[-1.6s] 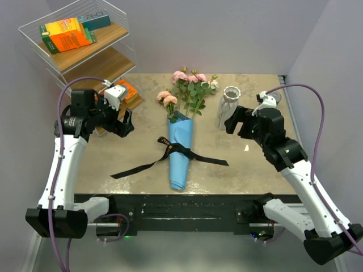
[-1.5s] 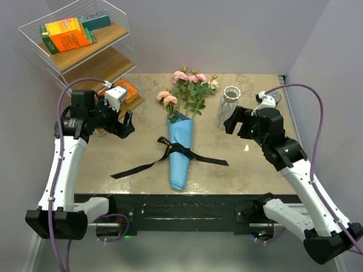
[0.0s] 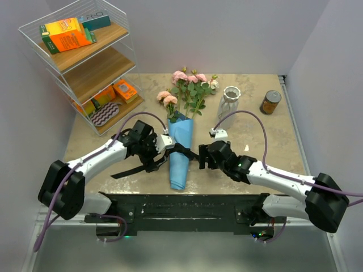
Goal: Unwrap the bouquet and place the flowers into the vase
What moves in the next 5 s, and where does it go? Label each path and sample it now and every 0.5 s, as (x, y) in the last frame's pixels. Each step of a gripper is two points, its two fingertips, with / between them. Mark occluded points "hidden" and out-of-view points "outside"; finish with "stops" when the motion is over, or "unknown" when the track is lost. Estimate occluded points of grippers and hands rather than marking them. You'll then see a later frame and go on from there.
black ribbon: (172, 154) (172, 154) (171, 154) (168, 152) (168, 150) (173, 147) (169, 152) (164, 154) stops
robot's left gripper: (151, 152)/(157, 168) (152, 156)/(154, 161) (152, 159)/(152, 159) (150, 149)/(150, 149) (148, 151)/(148, 151) (143, 136)/(143, 136) (114, 128)/(114, 128) (90, 125)/(107, 138) (151, 124)/(157, 140) (168, 126)/(171, 139) (170, 126)/(172, 134)
robot's right gripper: (199, 160)/(216, 157) (197, 166)/(214, 163) (192, 167)/(208, 163) (191, 162)/(206, 158) (194, 157)/(199, 156) (206, 147)/(206, 147) (239, 140)/(239, 140) (251, 134)/(272, 145) (245, 126)/(264, 132) (237, 124)/(252, 125) (232, 124)/(244, 123)

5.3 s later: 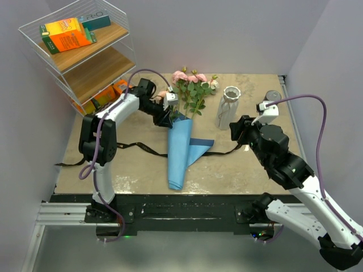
robot's left gripper: (172, 124)/(172, 127) (172, 120)/(173, 127) (174, 123)/(175, 130) (179, 121)/(180, 129) (179, 120)/(180, 127) (182, 123)/(183, 129) (182, 126)/(182, 126) (191, 120)/(191, 121) (185, 114)/(190, 126) (174, 118)/(176, 129) (174, 125)/(174, 131)
robot's right gripper: (231, 123)/(242, 123) (231, 123)/(241, 123) (228, 123)/(237, 123) (227, 125)/(235, 125) (227, 126)/(235, 126) (225, 127)/(233, 126) (225, 126)/(233, 126) (226, 127)/(234, 126) (225, 128)/(233, 127) (223, 129)/(232, 129) (222, 128)/(230, 128)

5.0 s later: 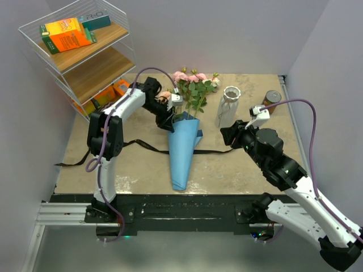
blue wrapping paper: (183, 147) (183, 147) (183, 147) (184, 147) (184, 147) (184, 147) (182, 147) (184, 150) (190, 153) (201, 157) (206, 158)
robot's left gripper: (174, 125)/(174, 131) (176, 124)/(176, 124) (197, 113)/(198, 127) (170, 113)/(173, 125) (168, 124)/(167, 133) (170, 123)/(170, 129) (171, 126)/(171, 126) (187, 125)/(187, 125) (212, 131)/(213, 138) (229, 140)/(229, 151) (180, 122)/(187, 130)
robot's right gripper: (222, 128)/(230, 128) (221, 129)/(229, 128) (221, 129)/(231, 128) (221, 129)/(232, 128) (220, 130)/(230, 129) (219, 130)/(230, 129) (221, 130)/(232, 129) (224, 130)/(235, 129) (233, 131)/(247, 130) (253, 130)/(269, 130) (247, 130)/(263, 130)

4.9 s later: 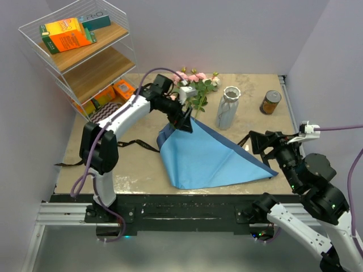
blue wrapping paper: (206, 158) (206, 158) (206, 158) (210, 157) (210, 153) (195, 161) (193, 172) (197, 182) stops
robot's left gripper: (186, 123)/(193, 132) (177, 127)/(183, 133) (178, 132)/(179, 132) (189, 127)/(189, 127) (207, 133)/(207, 133) (203, 163)/(201, 168) (189, 179)/(181, 193) (185, 134)/(185, 152) (147, 142)/(156, 152) (142, 142)/(151, 152) (136, 141)/(146, 151)
robot's right gripper: (250, 130)/(266, 130) (242, 131)/(256, 130) (242, 129)/(255, 128) (242, 129)/(254, 128) (245, 130)/(258, 129) (238, 127)/(253, 127) (231, 125)/(246, 124) (227, 124)/(245, 122) (203, 127)/(216, 124) (186, 131)/(196, 128) (181, 131)/(187, 129)

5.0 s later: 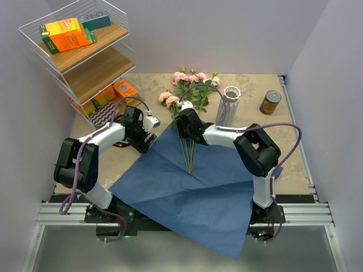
large pink flower stem: (183, 105) (173, 106) (178, 58) (221, 25) (254, 17) (253, 25) (251, 33) (261, 52) (258, 66) (257, 78) (256, 82)
peach flower stem: (175, 121) (168, 123) stops
robot's left gripper: (136, 141)/(146, 151) (133, 140)/(143, 149) (131, 139)/(141, 148) (133, 137)/(143, 147) (132, 135)/(141, 146) stops
robot's right gripper: (180, 131)/(186, 129) (182, 130)/(183, 130) (183, 104)/(183, 104) (219, 50)/(219, 50) (246, 39)/(246, 39) (245, 49)/(245, 49) (238, 59)/(239, 59) (238, 74)/(242, 75) (223, 75)/(246, 76) (220, 79)/(245, 78) (230, 88)/(256, 84)

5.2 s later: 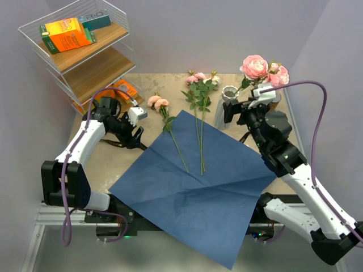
small pink flower stem: (195, 105) (195, 105) (195, 105) (195, 105) (195, 105) (192, 105) (184, 107) (186, 91) (196, 60) (204, 31) (190, 33)
robot's left gripper: (131, 136)/(140, 146) (132, 135)/(140, 145) (132, 133)/(141, 143) (129, 133)/(138, 143) (129, 134)/(138, 143) (128, 134)/(137, 143) (129, 134)/(137, 143) (129, 134)/(137, 144) (129, 135)/(137, 144) (129, 135)/(138, 144) (132, 129)/(140, 138)
robot's right gripper: (224, 102)/(248, 98) (215, 140)/(235, 134) (183, 154)/(200, 143) (177, 131)/(190, 125) (189, 128)/(200, 125) (188, 127)/(193, 126) (189, 130)/(189, 130) (177, 116)/(177, 116) (179, 97)/(179, 97) (213, 65)/(214, 65) (203, 62)/(204, 62)

